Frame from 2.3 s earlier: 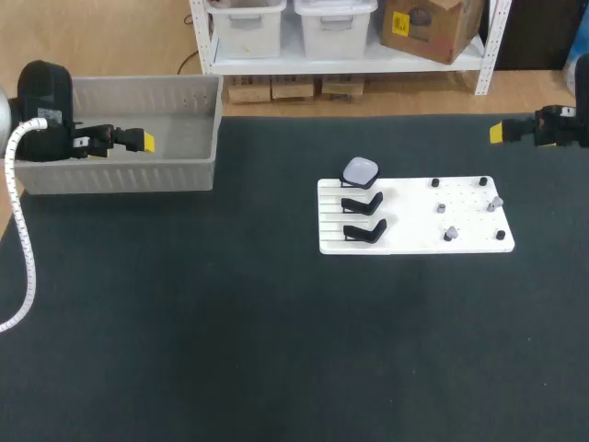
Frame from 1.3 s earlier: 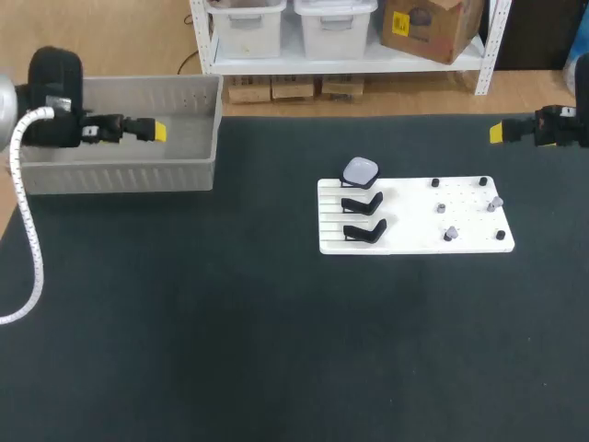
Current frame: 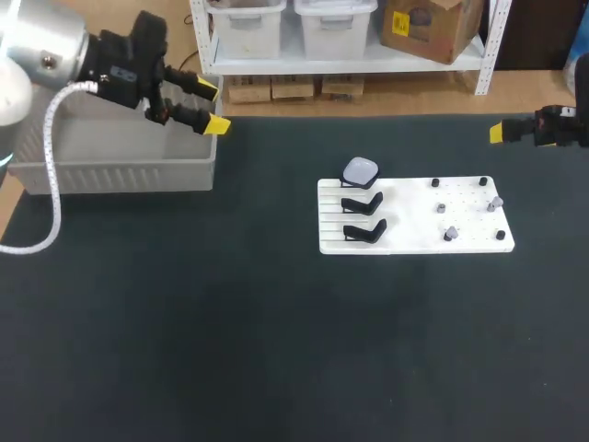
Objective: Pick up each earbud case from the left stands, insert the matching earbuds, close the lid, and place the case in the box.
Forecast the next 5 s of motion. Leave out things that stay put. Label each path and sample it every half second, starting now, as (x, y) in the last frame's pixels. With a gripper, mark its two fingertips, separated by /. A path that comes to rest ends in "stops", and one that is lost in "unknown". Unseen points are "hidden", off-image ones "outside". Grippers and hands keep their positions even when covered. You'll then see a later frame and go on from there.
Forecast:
robot's left gripper: (215, 96)/(225, 126) (218, 102)/(222, 141) (266, 112)/(263, 150) (293, 125)/(287, 159) (309, 143)/(306, 176) (326, 151)/(323, 182) (340, 161)/(338, 181) (344, 164)/(343, 181) (351, 164)/(350, 179) (352, 165)/(351, 180) (356, 166)/(355, 180)

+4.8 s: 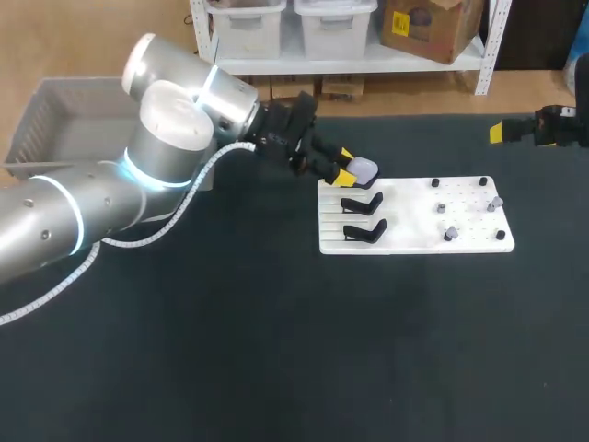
lavender earbud case: (361, 171) (362, 169) (362, 153) (367, 146) (370, 144) (362, 148) stops
robot's left gripper: (355, 166)/(354, 180) (359, 169)/(358, 178) (359, 156)/(358, 164) (364, 131)/(362, 140) (368, 142)/(366, 152) (362, 148)/(361, 158) stops
robot's right gripper: (494, 138)/(535, 141) (494, 138)/(535, 141) (494, 138)/(535, 141) (494, 138)/(535, 141) (494, 138)/(535, 141) (494, 138)/(535, 141) (476, 134)/(516, 135) (421, 163)/(462, 159) (376, 166)/(422, 161) (366, 164)/(413, 160) (363, 162)/(410, 159)

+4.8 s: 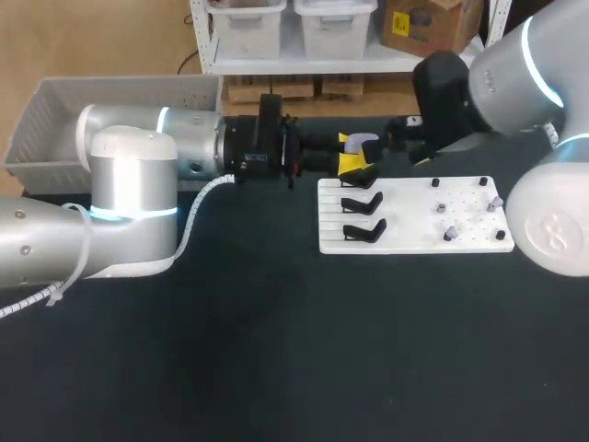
robot's right gripper: (365, 163)/(412, 160) (364, 156)/(411, 154) (363, 146)/(411, 143) (369, 158)/(417, 157) (368, 153)/(415, 153) (373, 132)/(421, 125) (420, 165)/(472, 144) (465, 199)/(519, 177) (471, 198)/(523, 175) (470, 197)/(521, 174) (477, 208)/(520, 177)

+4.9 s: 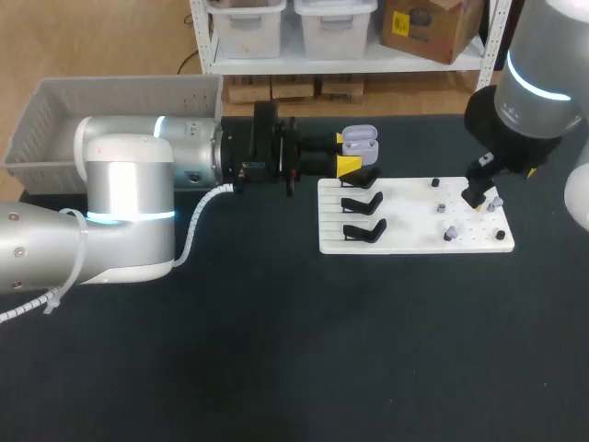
lavender earbud case: (360, 146) (360, 146) (360, 146) (360, 146) (360, 146) (360, 146) (360, 146) (360, 146) (366, 156) (373, 169) (371, 172)
lavender earbud: (497, 203) (497, 203) (497, 203) (497, 203) (498, 203) (500, 199) (503, 192) (506, 184) (494, 184) (479, 186) (475, 190)
robot's left gripper: (360, 148)/(360, 159) (360, 148)/(360, 159) (360, 148)/(360, 159) (360, 148)/(360, 159) (360, 148)/(360, 159) (360, 148)/(360, 159) (360, 148)/(360, 159) (360, 148)/(360, 159) (361, 151)/(362, 162) (372, 171)/(372, 184) (369, 177)/(369, 189)
robot's right gripper: (476, 205)/(521, 175) (481, 214)/(511, 191) (491, 211)/(511, 199) (489, 209)/(508, 199) (491, 209)/(505, 201) (495, 207)/(503, 202) (501, 199)/(510, 195) (501, 187)/(511, 182) (493, 189)/(504, 185) (473, 190)/(485, 189) (468, 197)/(480, 197)

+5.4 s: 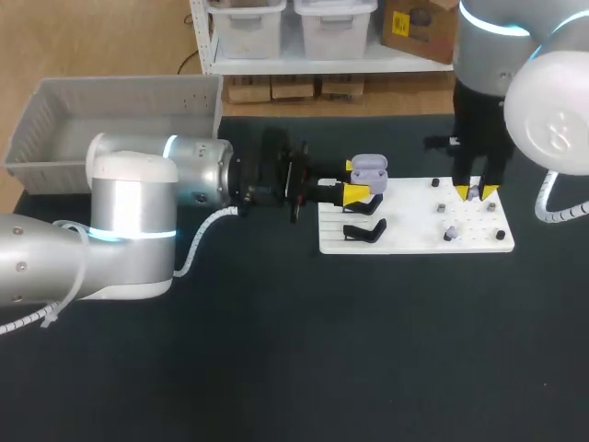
lavender earbud: (473, 192) (441, 188) (402, 175) (387, 172) (376, 172) (376, 173) (375, 173) (374, 173) (375, 176) (376, 179) (376, 181)
robot's right gripper: (468, 196)/(480, 196) (439, 190)/(451, 192) (404, 174)/(416, 177) (394, 172)/(406, 174) (380, 170)/(390, 175) (378, 172)/(386, 177) (371, 170)/(380, 175) (374, 172)/(382, 176) (375, 175)/(384, 180) (356, 169)/(387, 184) (403, 194)/(452, 211)

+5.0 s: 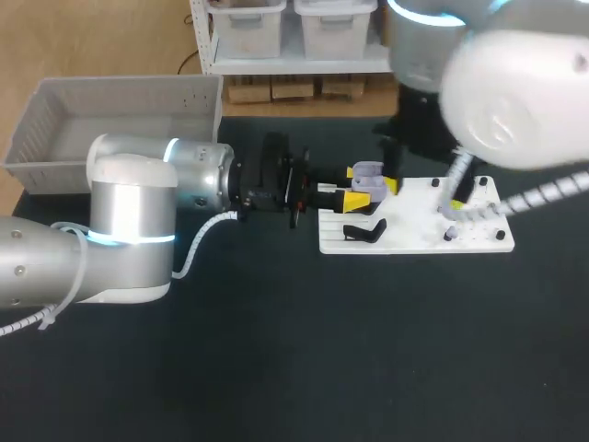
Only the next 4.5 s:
lavender earbud: (451, 233) (451, 233) (451, 233) (451, 233) (451, 233) (451, 233) (451, 233) (453, 230) (463, 206) (463, 175)
robot's right gripper: (403, 194)/(452, 211) (443, 214)/(480, 226) (438, 227)/(466, 234) (436, 232)/(461, 239) (439, 232)/(461, 240) (445, 231)/(462, 239) (445, 232)/(460, 240) (449, 233)/(458, 237) (457, 216)/(466, 221) (462, 177)/(473, 179)

